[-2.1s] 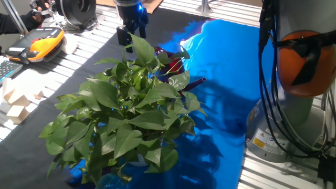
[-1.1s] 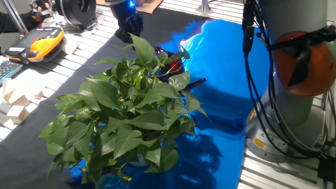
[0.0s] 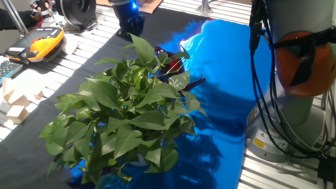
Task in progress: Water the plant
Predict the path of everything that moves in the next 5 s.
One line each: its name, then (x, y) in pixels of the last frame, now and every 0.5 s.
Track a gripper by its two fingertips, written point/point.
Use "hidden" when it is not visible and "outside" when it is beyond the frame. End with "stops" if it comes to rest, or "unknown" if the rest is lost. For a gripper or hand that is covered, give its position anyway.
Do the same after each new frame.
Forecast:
gripper: (138, 47)/(138, 47) (138, 47)/(138, 47) (138, 47)/(138, 47) (137, 47)/(137, 47) (138, 47)/(138, 47) (138, 47)/(138, 47) (142, 48)/(143, 47) (143, 45)/(148, 41) (148, 46)/(153, 42) (149, 49)/(157, 43) (151, 50)/(159, 45)

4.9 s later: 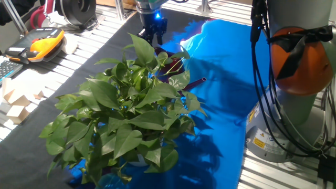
dark red watering can: (171, 70) (171, 70) (171, 70) (171, 70) (171, 69) (172, 69) (171, 68) (167, 65) (167, 65) (166, 67) (166, 68)
gripper: (151, 50)/(159, 44) (153, 54)/(161, 48) (153, 55)/(162, 49) (153, 56)/(162, 51) (155, 56)/(161, 52) (155, 55)/(161, 50) (154, 50)/(159, 46) (151, 46)/(157, 42) (151, 48)/(157, 44) (149, 50)/(156, 46) (148, 52)/(154, 48)

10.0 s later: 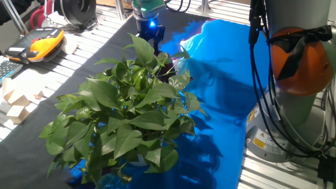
dark red watering can: (161, 70) (161, 70) (162, 70) (163, 69) (164, 68) (165, 64) (164, 60) (163, 55) (164, 54) (164, 52) (162, 51)
gripper: (145, 54)/(155, 50) (145, 55)/(155, 51) (146, 55)/(155, 51) (146, 55)/(155, 51) (148, 54)/(156, 49) (148, 50)/(156, 45) (148, 43)/(157, 39) (149, 37)/(159, 34) (151, 34)/(161, 31) (151, 32)/(161, 30) (147, 32)/(157, 29)

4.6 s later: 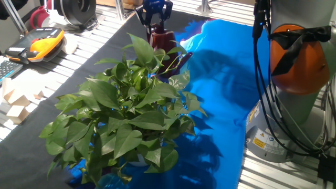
dark red watering can: (164, 52) (161, 51) (158, 50) (158, 51) (158, 51) (156, 51) (156, 51) (156, 47) (156, 35) (152, 29) (150, 29)
gripper: (151, 32)/(161, 30) (145, 31)/(155, 28) (142, 32)/(152, 28) (142, 32)/(152, 28) (141, 32)/(152, 28) (141, 31)/(152, 28) (141, 31)/(152, 29) (142, 30)/(152, 27) (141, 16)/(152, 14) (140, 7)/(152, 5) (139, 4)/(151, 2)

